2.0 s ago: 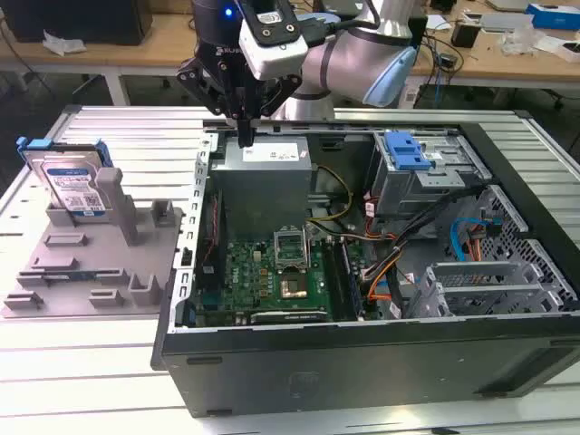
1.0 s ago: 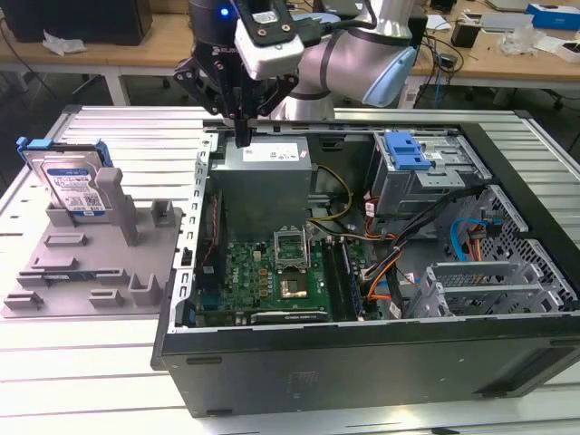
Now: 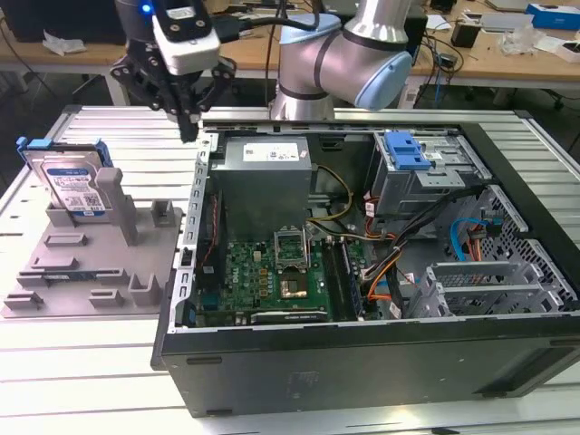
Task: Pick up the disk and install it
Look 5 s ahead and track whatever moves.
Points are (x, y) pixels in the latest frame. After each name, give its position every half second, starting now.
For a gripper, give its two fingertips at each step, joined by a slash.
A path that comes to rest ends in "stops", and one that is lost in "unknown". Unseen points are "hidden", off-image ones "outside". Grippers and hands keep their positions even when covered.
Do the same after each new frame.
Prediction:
gripper: (194, 143)/(193, 143) (172, 139)/(171, 139) (158, 137)/(157, 137) (140, 134)/(140, 134) (117, 132)/(116, 132) (102, 131)/(101, 131) (88, 129)/(87, 129) stops

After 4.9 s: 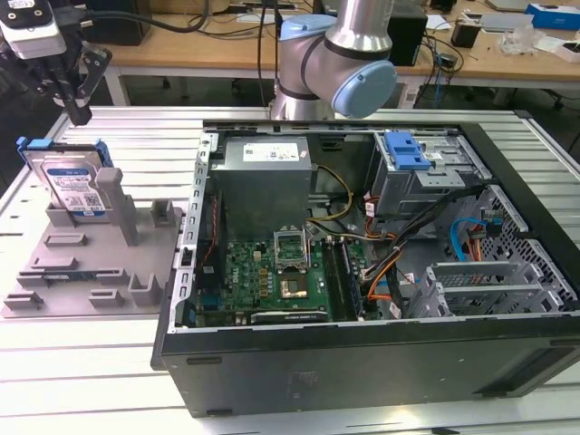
gripper: (83, 128)/(83, 128) (83, 128)/(83, 128) (83, 129)/(83, 129) (83, 130)/(82, 130) (90, 130)/(74, 133) (96, 127)/(64, 135) (96, 125)/(61, 137) (94, 125)/(61, 138) (93, 124)/(62, 139) stops

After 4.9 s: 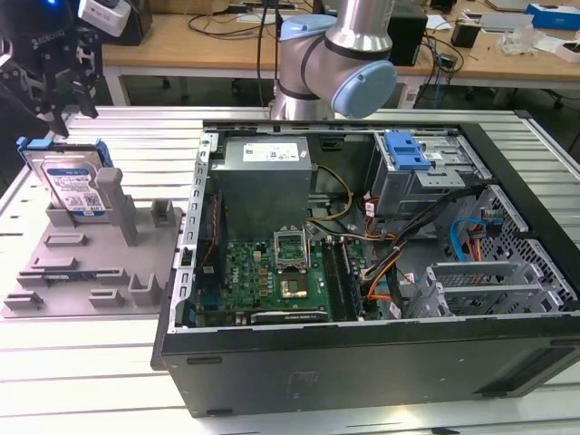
gripper: (89, 123)/(64, 140) (88, 123)/(65, 141) (86, 123)/(66, 141) (85, 122)/(67, 142) (84, 122)/(68, 142) (83, 122)/(67, 141) (82, 122)/(69, 141) (81, 124)/(69, 143) (62, 126)/(49, 145) (48, 128)/(35, 148) (47, 130)/(34, 149)

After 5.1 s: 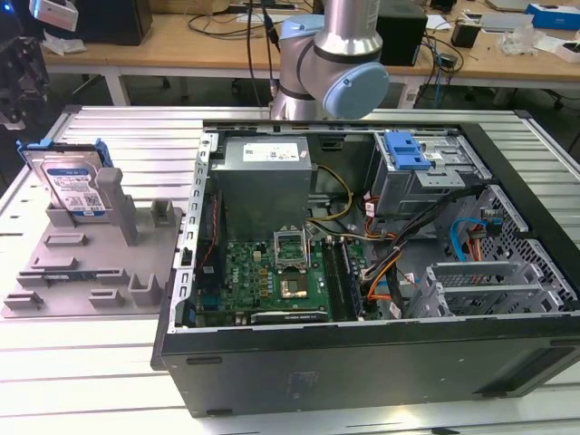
gripper: (46, 130)/(33, 149) (45, 131)/(33, 151) (45, 132)/(33, 151) (46, 132)/(34, 152) (47, 135)/(35, 154) (48, 137)/(36, 156) (49, 140)/(37, 159) (51, 145)/(39, 164) (50, 147)/(38, 166) stops

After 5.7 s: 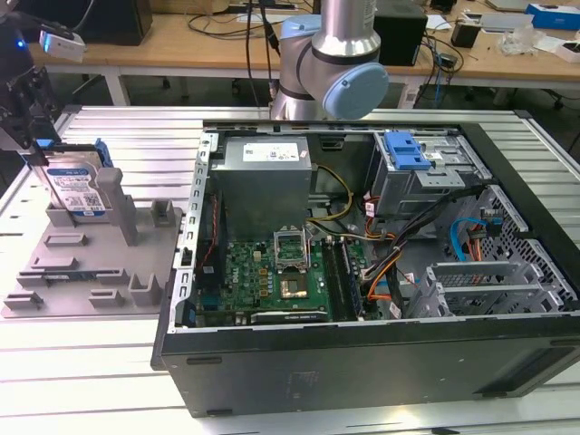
hard disk in blue caddy: (75, 182) (75, 182) (75, 182) (75, 182) (75, 182) (75, 182) (75, 181) (75, 181) (75, 180) (73, 175) (70, 168)
gripper: (54, 152)/(43, 172) (55, 155)/(44, 174) (56, 156)/(45, 176) (56, 160)/(47, 176) stops

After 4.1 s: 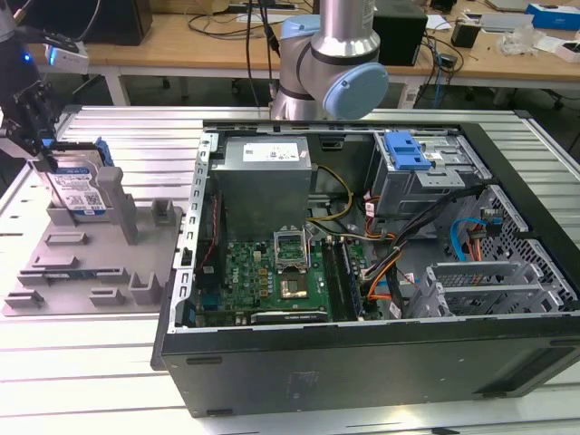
hard disk in blue caddy: (75, 180) (72, 173) (69, 167) (66, 160) (63, 153) (57, 139) (49, 121) (42, 102) (37, 90) (34, 82) (34, 77)
gripper: (57, 165)/(50, 177) (57, 165)/(50, 177) (56, 163)/(49, 175) (51, 154)/(44, 166) (43, 140)/(35, 152) (32, 119)/(24, 131) (21, 100)/(12, 111) (11, 80)/(1, 91) outside outside outside

